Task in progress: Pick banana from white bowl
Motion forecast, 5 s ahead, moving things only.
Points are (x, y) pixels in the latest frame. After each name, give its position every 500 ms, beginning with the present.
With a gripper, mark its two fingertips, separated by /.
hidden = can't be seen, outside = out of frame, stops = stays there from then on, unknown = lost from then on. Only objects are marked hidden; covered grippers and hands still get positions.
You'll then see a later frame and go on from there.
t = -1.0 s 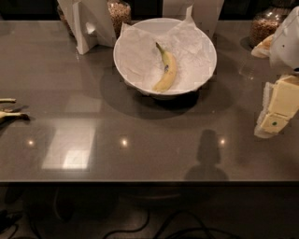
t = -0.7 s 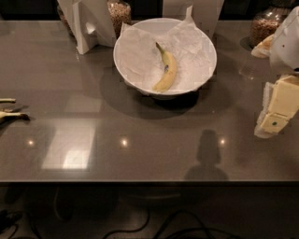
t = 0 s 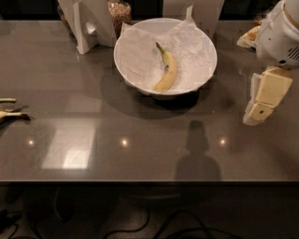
robot gripper: (238, 43)/(248, 123) (212, 29)/(230, 104) (194, 19)/(217, 89) (181, 14)/(207, 81) (170, 15)/(203, 78) (161, 16)/(200, 76) (152, 16)/(196, 73) (147, 22)/(189, 69) (148, 39)/(174, 61) (156, 51)/(172, 64) (158, 58)/(178, 72)

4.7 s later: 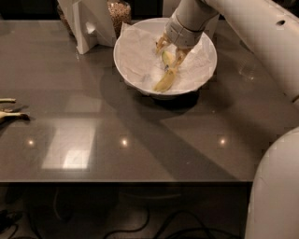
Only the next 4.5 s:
yellow banana with sticker: (169, 68) (169, 68) (169, 68) (169, 68) (169, 68) (168, 68) (168, 68) (170, 66) (174, 59) (177, 55)
robot gripper: (157, 53)/(174, 68) (158, 61)/(179, 74) (159, 66)/(181, 78) (160, 70)/(180, 81) (160, 72)/(178, 83) (160, 74)/(176, 84) (161, 74)/(176, 84) (163, 72)/(177, 81) (167, 64)/(181, 75) (170, 58)/(184, 70)

